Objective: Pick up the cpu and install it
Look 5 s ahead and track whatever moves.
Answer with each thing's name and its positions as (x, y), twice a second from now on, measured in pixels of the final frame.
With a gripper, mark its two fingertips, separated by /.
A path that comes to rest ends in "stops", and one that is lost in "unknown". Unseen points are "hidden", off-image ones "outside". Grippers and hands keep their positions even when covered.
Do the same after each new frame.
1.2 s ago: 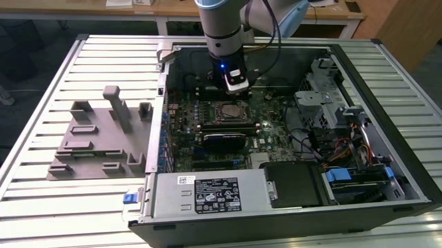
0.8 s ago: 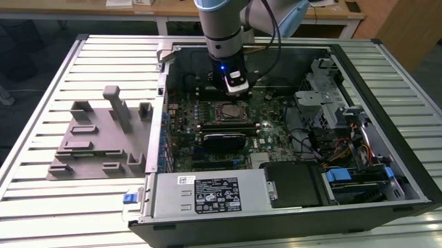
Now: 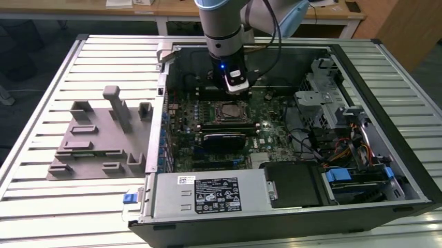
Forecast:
gripper: (234, 101)/(234, 101) (234, 98)/(234, 97) (234, 97)/(234, 97) (234, 98)/(234, 98) (234, 102)/(234, 102) (234, 106)/(234, 106) (232, 109)/(232, 109) (229, 111)/(229, 111) (229, 111)/(229, 111) (230, 109)/(229, 109) (230, 106)/(230, 106)

